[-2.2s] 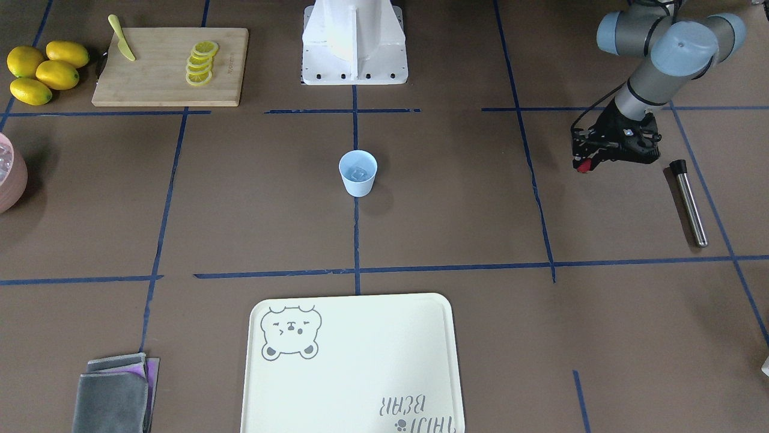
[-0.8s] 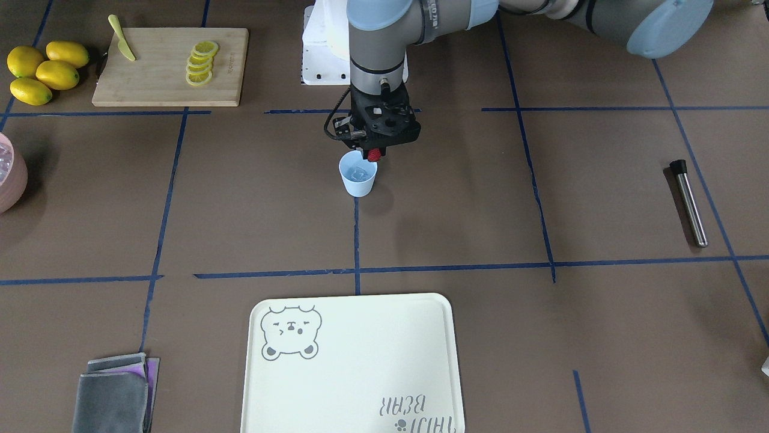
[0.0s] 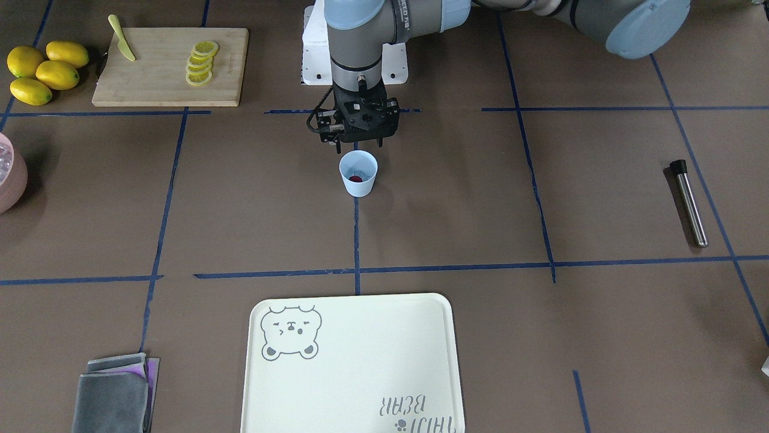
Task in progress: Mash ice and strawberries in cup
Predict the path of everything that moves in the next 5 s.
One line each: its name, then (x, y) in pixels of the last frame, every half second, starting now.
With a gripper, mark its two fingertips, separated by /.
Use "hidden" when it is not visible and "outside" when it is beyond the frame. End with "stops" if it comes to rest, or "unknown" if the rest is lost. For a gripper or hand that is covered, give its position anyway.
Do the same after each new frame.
robot's left gripper: (377, 145)/(342, 151) (447, 146)/(402, 147) (625, 173)/(575, 166) outside/(734, 159) outside/(754, 167) (753, 200)/(714, 197) (724, 208)/(684, 205) (718, 221)/(681, 219) (718, 222)/(682, 220) (714, 223)/(685, 221) (709, 222)/(682, 220)

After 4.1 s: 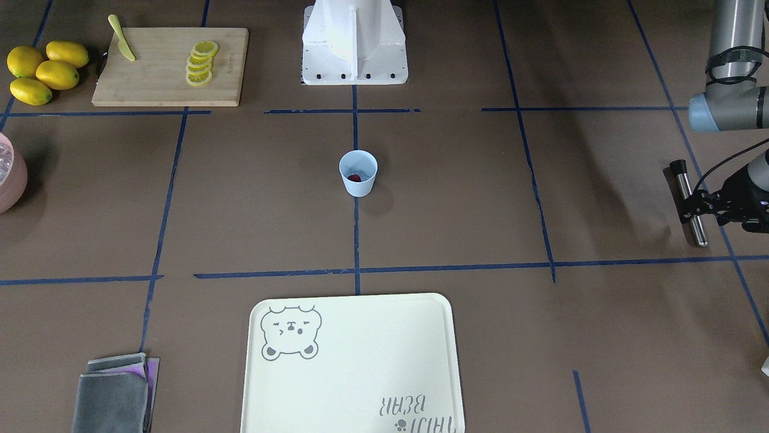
steel muddler with black tip: (688, 203) (688, 203) (688, 203) (681, 204) (644, 210) (606, 216) (505, 180) (426, 149) (392, 140) (359, 131) (358, 137)
robot's left gripper: (718, 222)/(682, 220) (713, 222)/(684, 221) (708, 222)/(682, 220) (697, 223)/(685, 222) (675, 243)/(661, 237) (625, 243)/(609, 232) (512, 193)/(500, 177) (388, 127)/(380, 113) (372, 129)/(365, 117) (355, 128)/(348, 117) (353, 135)/(346, 125)

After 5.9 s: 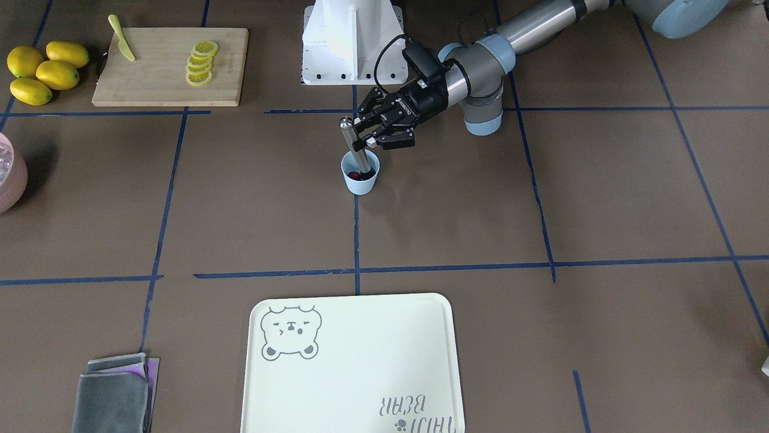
steel muddler with black tip: (357, 148) (348, 128) (375, 131) (447, 143) (562, 159) (656, 172) (678, 173) (694, 175) (691, 183) (683, 185) (681, 186)
robot's left gripper: (352, 148)/(345, 138) (345, 128)/(337, 117) (348, 120)/(339, 110) (425, 150)/(414, 142) (557, 177)/(542, 171) (677, 175)/(659, 175) (706, 169)/(690, 170) (709, 199)/(695, 200) (704, 202)/(691, 203) (693, 201)/(681, 202) (694, 204)/(676, 204)

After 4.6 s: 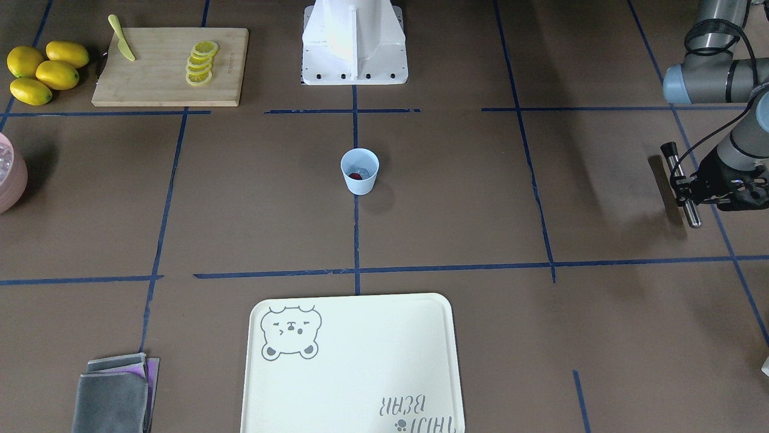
robot's left gripper: (692, 202)/(680, 203) (696, 202)/(669, 202) (723, 194)/(683, 189) outside outside stops

